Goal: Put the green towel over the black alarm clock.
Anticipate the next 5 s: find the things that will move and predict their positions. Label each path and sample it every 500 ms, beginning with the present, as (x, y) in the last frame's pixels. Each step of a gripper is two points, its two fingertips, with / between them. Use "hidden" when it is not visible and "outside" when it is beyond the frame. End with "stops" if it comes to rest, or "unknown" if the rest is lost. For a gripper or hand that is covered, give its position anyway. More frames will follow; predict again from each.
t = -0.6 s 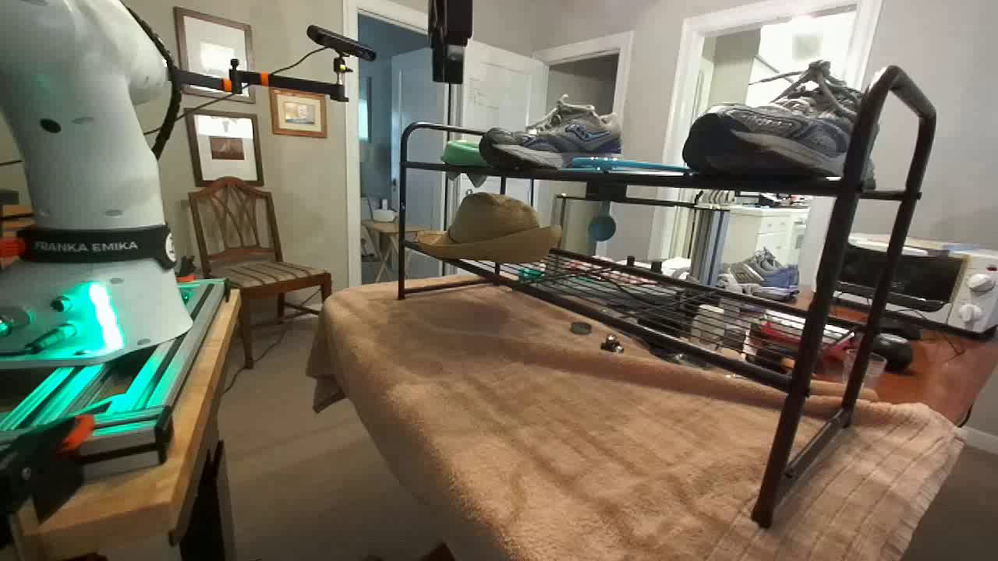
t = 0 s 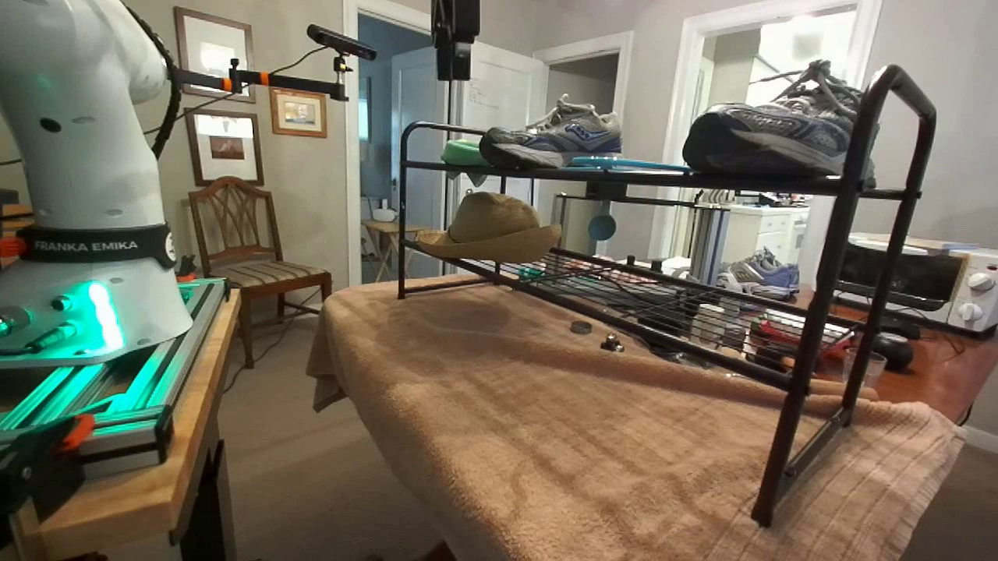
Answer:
green towel: (474, 154) (474, 154) (474, 154) (474, 154) (474, 154) (474, 154) (474, 154) (474, 153) (471, 141) (485, 120) (492, 122)
gripper: (461, 79)/(445, 81) (490, 78)/(470, 86) (515, 107)/(494, 113) (506, 110)/(484, 113) (501, 118)/(479, 119) (502, 138)/(483, 137) (500, 148)/(486, 148) (495, 144)/(493, 144) (485, 105)/(483, 105) (504, 71)/(502, 72) (519, 90)/(517, 91)

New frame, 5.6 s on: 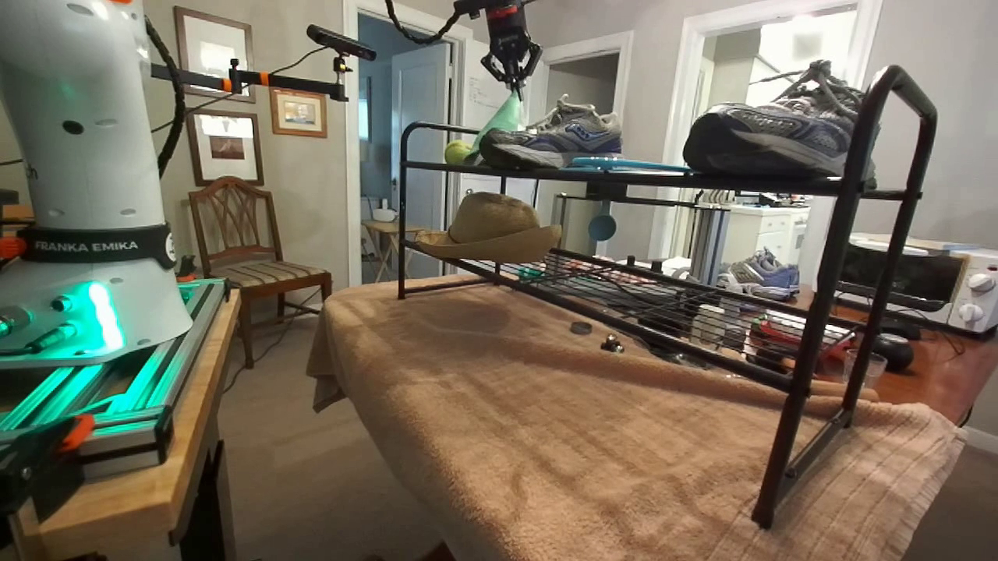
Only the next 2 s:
gripper: (521, 101)/(519, 101) (529, 109)/(528, 109) (528, 128)/(523, 130) (526, 90)/(498, 98) (481, 37)/(444, 47)

